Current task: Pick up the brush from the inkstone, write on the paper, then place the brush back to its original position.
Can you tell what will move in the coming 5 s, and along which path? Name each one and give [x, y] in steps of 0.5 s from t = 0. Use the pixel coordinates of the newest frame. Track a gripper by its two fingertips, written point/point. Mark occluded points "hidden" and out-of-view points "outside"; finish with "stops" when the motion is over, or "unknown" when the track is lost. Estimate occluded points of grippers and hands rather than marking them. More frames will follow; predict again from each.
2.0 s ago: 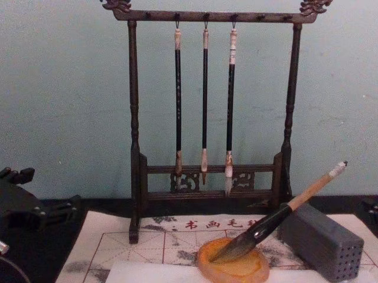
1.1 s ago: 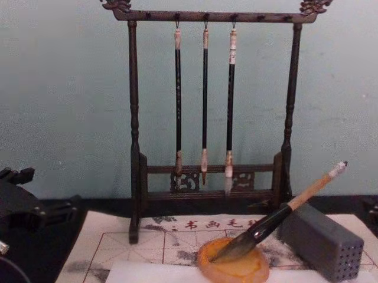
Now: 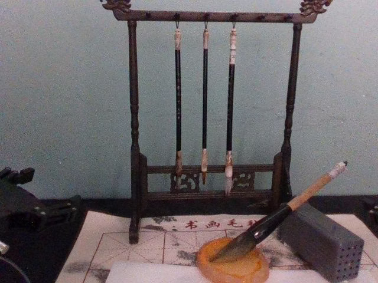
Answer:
robot's right gripper: [367, 201]/outside [367, 201]/outside [367, 201]/outside [364, 197]/outside [343, 187]/outside [328, 172]/[358, 198] [315, 166]/[342, 196] [306, 161]/[331, 191] [305, 158]/[330, 187] [305, 159]/[330, 188] [302, 158]/[327, 187]

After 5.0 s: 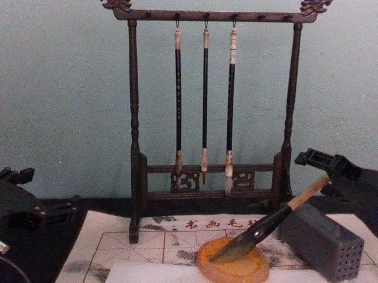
large calligraphy brush with wooden handle: [276, 215] [276, 215] [276, 215] [276, 215] [276, 214] [277, 212] [277, 208] [278, 203] [280, 198] [283, 193] [286, 189]
robot's right gripper: [302, 158]/[327, 187] [294, 159]/[319, 188] [294, 159]/[318, 190] [296, 160]/[320, 192] [297, 163]/[317, 189] [303, 170]/[312, 182] [306, 173]/[311, 180] [306, 167]/[310, 173] [305, 154]/[310, 160] [304, 150]/[309, 155] [309, 142]/[315, 147]

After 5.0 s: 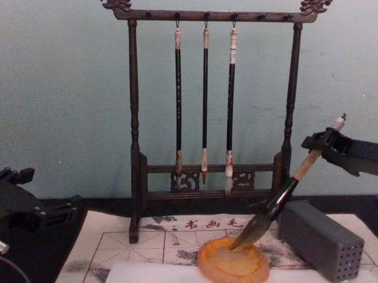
large calligraphy brush with wooden handle: [286, 189] [291, 178] [287, 161] [262, 158] [228, 163] [201, 179] [191, 196] [188, 205] [186, 217] [183, 223] [181, 229]
robot's right gripper: [309, 142]/[315, 147] [313, 130]/[320, 134] [307, 109]/[313, 113] [282, 98]/[288, 102] [236, 93]/[241, 96] [202, 106]/[208, 108] [190, 123]/[196, 122] [185, 131]/[191, 130] [181, 144]/[187, 141] [176, 148]/[182, 145] [173, 157]/[179, 154]

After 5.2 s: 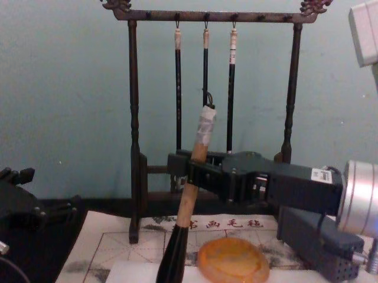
large calligraphy brush with wooden handle: [180, 232] [180, 242] [187, 229] [197, 201] [208, 174] [235, 166] [272, 171] [288, 185] [288, 194] [285, 199] [282, 204]
robot's right gripper: [172, 159]/[178, 155] [169, 168]/[176, 165] [168, 171]/[174, 168] [178, 142]/[184, 140] [207, 104]/[212, 105] [256, 98]/[261, 103] [300, 120]/[305, 126] [323, 144]/[328, 151] [319, 152]/[325, 159] [316, 158]/[322, 165] [315, 163]/[320, 170]

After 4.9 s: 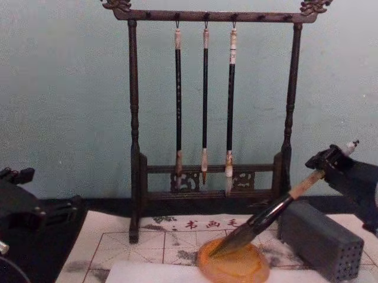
large calligraphy brush with wooden handle: [282, 203] [282, 205] [283, 207] [284, 211] [286, 214] stops
robot's right gripper: [315, 162]/[320, 169] [316, 165]/[321, 172] [315, 165]/[322, 172] [308, 156]/[326, 179] [304, 150]/[332, 185] [307, 155]/[335, 189] [313, 163]/[341, 198] [323, 168]/[354, 205] [306, 178]/[349, 199] [300, 207]/[350, 200] [301, 215]/[351, 201]

